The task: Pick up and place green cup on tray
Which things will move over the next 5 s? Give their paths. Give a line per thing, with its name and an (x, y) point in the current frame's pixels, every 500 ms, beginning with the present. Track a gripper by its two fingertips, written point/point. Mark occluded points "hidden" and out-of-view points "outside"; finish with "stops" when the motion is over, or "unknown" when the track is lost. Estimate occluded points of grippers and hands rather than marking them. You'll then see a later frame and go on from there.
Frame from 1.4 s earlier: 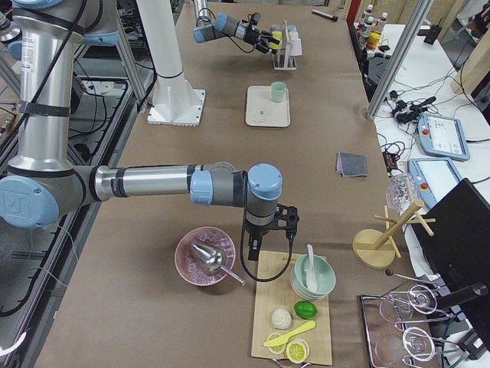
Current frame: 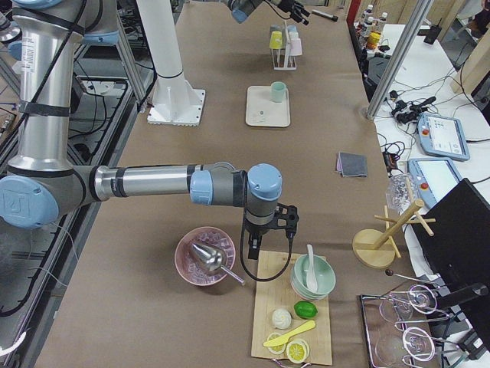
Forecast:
robot's left gripper: (305, 20)/(304, 28) (313, 1)/(314, 7) outside outside (290, 1)/(296, 1) (290, 1)/(296, 2) (292, 1)/(294, 4) (290, 1)/(291, 5) (285, 3)/(287, 7) stops

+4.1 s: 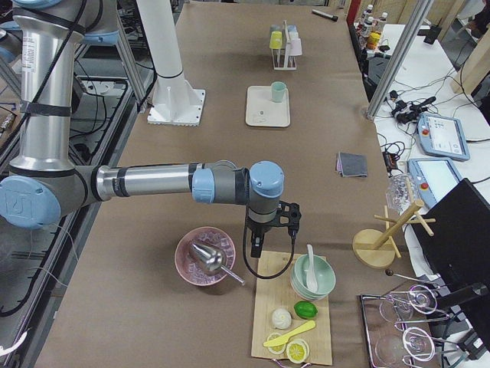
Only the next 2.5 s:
robot's left gripper: (284, 3)/(287, 7) (282, 2)/(285, 7) (286, 1)/(286, 6) outside/(288, 3) stops

